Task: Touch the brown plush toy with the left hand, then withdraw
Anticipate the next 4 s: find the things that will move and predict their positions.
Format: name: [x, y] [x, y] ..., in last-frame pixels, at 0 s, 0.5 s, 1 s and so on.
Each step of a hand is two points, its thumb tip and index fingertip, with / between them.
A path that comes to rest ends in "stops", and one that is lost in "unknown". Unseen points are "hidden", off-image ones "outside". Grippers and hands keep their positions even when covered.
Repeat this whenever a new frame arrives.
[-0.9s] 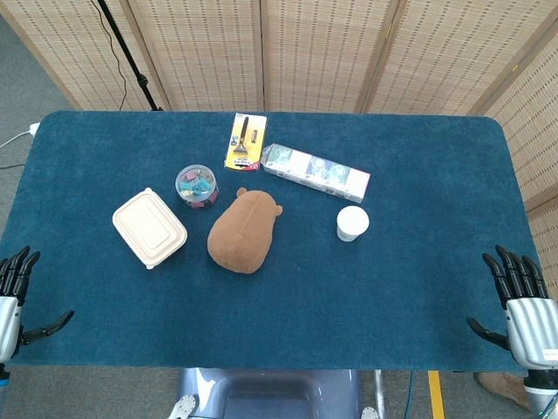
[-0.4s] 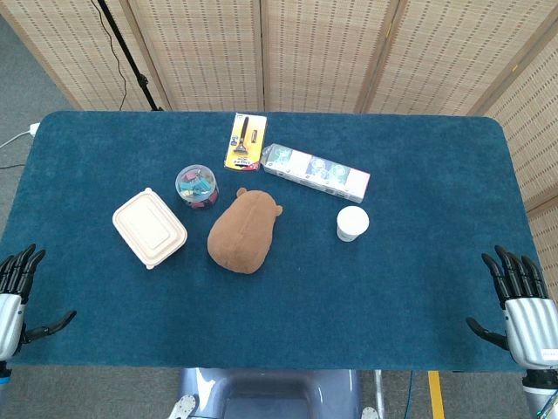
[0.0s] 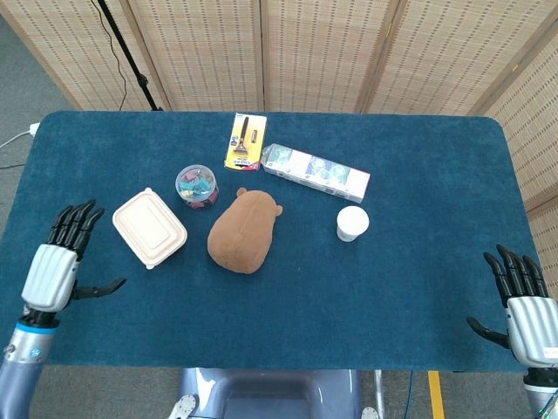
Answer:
left robot hand: [126, 279]/[104, 209] [220, 244]/[212, 178] [275, 244]/[269, 187] [285, 250]/[281, 196] [291, 254]/[290, 201] [294, 254]/[292, 199] [289, 251]/[289, 193] [263, 254]/[266, 190] [144, 266]/[131, 204]
right robot hand: [467, 319]/[485, 253] [471, 315]/[490, 250] [478, 312]/[502, 246] [478, 312]/[503, 245] [479, 312]/[506, 244] [480, 313]/[507, 245] [476, 315]/[501, 247] [469, 319]/[489, 251] [464, 322]/[482, 254]

